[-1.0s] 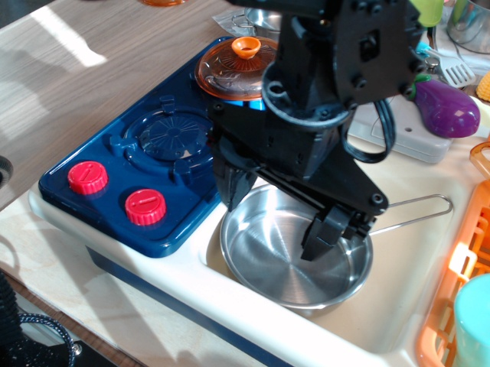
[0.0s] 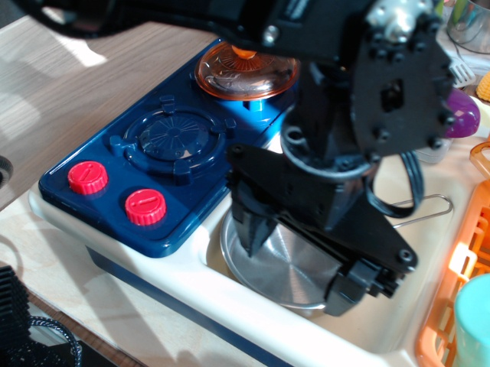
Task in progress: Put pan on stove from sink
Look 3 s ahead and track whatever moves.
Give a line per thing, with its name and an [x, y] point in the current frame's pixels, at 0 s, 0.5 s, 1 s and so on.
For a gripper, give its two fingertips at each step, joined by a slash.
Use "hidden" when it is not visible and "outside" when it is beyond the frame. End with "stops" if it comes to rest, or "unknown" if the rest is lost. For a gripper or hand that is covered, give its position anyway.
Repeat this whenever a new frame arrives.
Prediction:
steel pan with wire handle: [298, 248] [298, 248] [298, 248] [292, 244] [274, 217] [225, 156] [153, 119]
black robot gripper: [250, 256]/[328, 313] [267, 279]/[340, 329] [278, 300]/[339, 337] [302, 300]/[331, 320] [322, 261]/[339, 271] [271, 204]/[286, 215] [196, 167]/[211, 177]

